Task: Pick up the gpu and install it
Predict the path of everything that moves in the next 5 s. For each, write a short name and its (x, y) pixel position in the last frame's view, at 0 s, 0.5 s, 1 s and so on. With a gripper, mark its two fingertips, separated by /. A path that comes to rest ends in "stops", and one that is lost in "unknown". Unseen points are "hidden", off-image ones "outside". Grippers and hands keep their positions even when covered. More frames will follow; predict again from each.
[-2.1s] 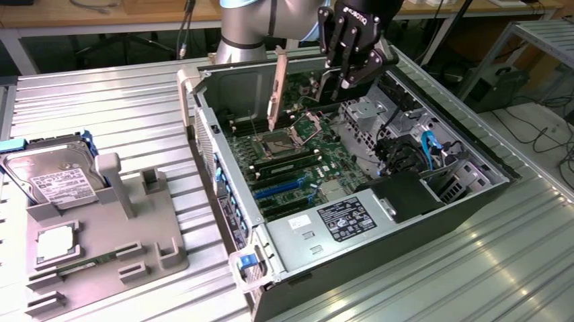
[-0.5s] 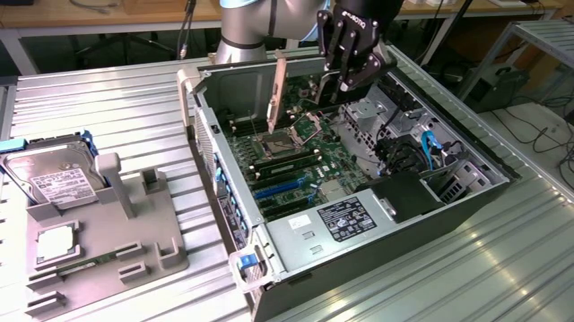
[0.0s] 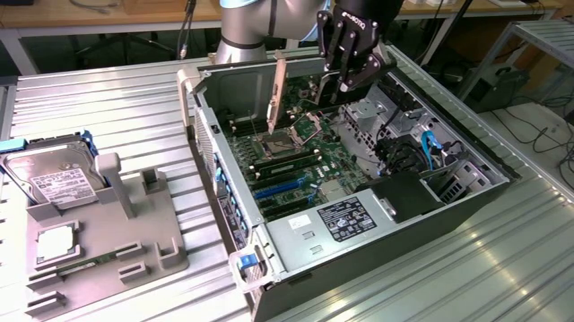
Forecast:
green graphics card with metal bracket: (319, 94) (319, 95) (318, 96) (318, 97) (318, 98) (317, 102) (315, 111) (312, 121) (310, 128) stops
gripper: (330, 92)/(337, 100) (329, 93)/(336, 101) (329, 94)/(336, 102) (329, 95)/(336, 102) (329, 96)/(336, 103) (328, 99)/(334, 106) (325, 108)/(331, 116) (323, 114)/(329, 122) (320, 123)/(326, 131) stops

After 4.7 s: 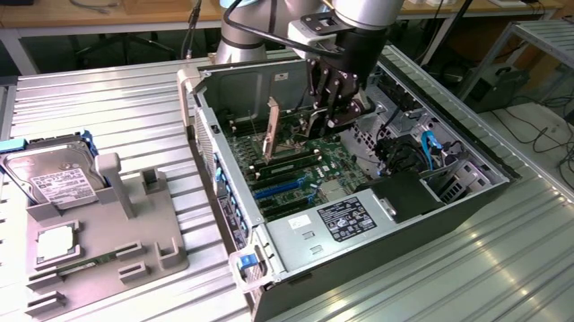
green graphics card with metal bracket: (309, 131) (309, 132) (309, 133) (309, 135) (309, 137) (307, 141) (306, 144) (305, 147) (304, 150) (304, 153) (302, 155)
gripper: (319, 125)/(325, 133) (319, 126)/(325, 134) (319, 128)/(325, 135) (318, 130)/(324, 137) (317, 131)/(323, 139) (316, 135)/(322, 142) (315, 138)/(321, 145) (315, 141)/(320, 148) (313, 145)/(319, 152) (313, 148)/(318, 156) (312, 151)/(317, 158)

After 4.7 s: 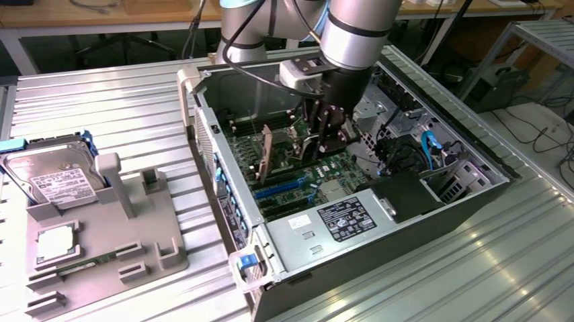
green graphics card with metal bracket: (303, 154) (301, 156) (299, 158) (297, 160) (293, 162) (289, 165) (286, 167) stops
gripper: (313, 149)/(318, 157) (311, 152)/(316, 159) (309, 154)/(314, 162) (307, 156)/(311, 164) (302, 159)/(306, 166) (296, 162)/(301, 169) (295, 164)/(300, 172) (294, 163)/(298, 170) (294, 166)/(298, 174) stops

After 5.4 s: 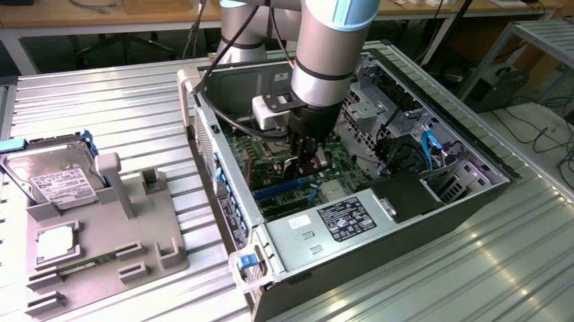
gripper: (296, 168)/(300, 176) (294, 169)/(298, 177) (292, 171)/(296, 178) (292, 172)/(296, 180) (291, 172)/(295, 180) (291, 173)/(295, 180) (291, 173)/(295, 181) (289, 174)/(293, 182) (287, 175)/(291, 183) stops

